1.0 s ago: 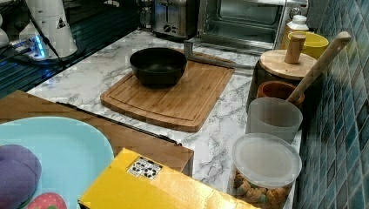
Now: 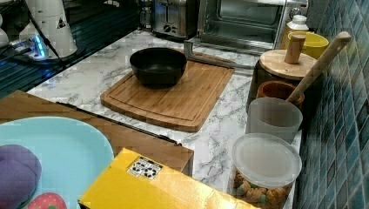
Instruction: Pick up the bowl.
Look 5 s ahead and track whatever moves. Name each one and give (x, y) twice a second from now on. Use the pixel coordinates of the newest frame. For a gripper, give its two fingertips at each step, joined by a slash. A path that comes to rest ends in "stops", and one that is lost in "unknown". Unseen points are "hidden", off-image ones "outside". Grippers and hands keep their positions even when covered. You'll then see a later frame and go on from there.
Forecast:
black bowl: (159, 66) (159, 66) (159, 66) (159, 66) (159, 66) (159, 66) (159, 66) (159, 66) (160, 66) (164, 64) (184, 40)
robot gripper: outside outside (127, 8)/(148, 3) (132, 42)/(150, 36) (129, 53)/(147, 46) (126, 64)/(144, 57) (127, 72)/(143, 64) (133, 76)/(146, 69) (137, 79)/(141, 75) (141, 72)/(145, 69) (160, 44)/(164, 41)

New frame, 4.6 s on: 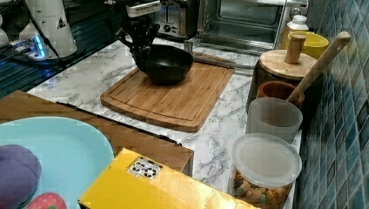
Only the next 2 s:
black bowl: (164, 64) (189, 34) (213, 3) (210, 1) (209, 0)
robot gripper: (142, 71)/(146, 68) (164, 37)/(168, 34) (186, 3)/(190, 1) outside outside

